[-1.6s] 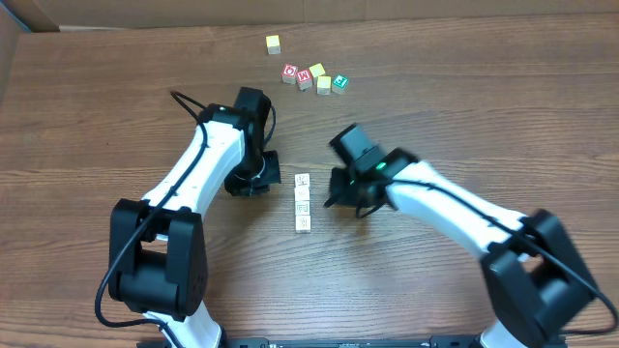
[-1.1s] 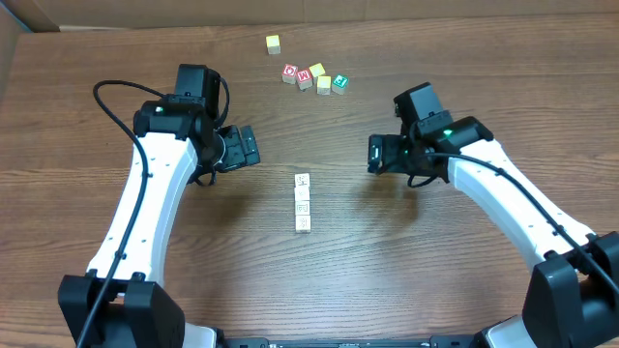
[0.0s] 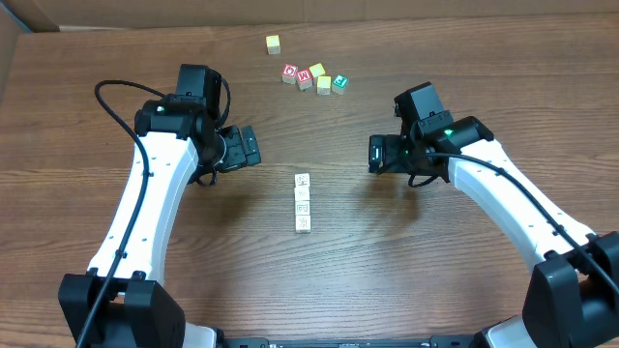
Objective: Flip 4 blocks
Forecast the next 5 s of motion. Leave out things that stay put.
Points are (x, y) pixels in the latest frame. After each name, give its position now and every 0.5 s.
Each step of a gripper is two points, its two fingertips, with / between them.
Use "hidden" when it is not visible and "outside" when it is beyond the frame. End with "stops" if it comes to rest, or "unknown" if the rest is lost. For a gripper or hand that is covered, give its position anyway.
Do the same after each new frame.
robot's right gripper: (371, 159)/(416, 161) (372, 157)/(417, 159) (391, 134)/(441, 133) (453, 148)/(513, 139) (493, 188)/(551, 182) (514, 207)/(572, 185) (484, 201)/(536, 183) (448, 198)/(496, 192) (444, 202)/(494, 193) (439, 205)/(492, 190) (439, 206)/(492, 190)

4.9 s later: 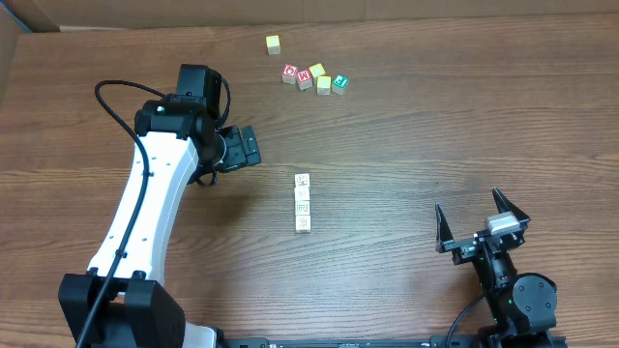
robot's left gripper: (205, 172)/(251, 157) (205, 172)/(251, 157) (205, 172)/(251, 157) (205, 172)/(251, 157) (198, 166)/(246, 151) (154, 195)/(212, 177) (173, 219)/(224, 203) (164, 167)/(216, 162) (167, 190)/(213, 185) (180, 200)/(224, 193) (187, 204)/(237, 204)

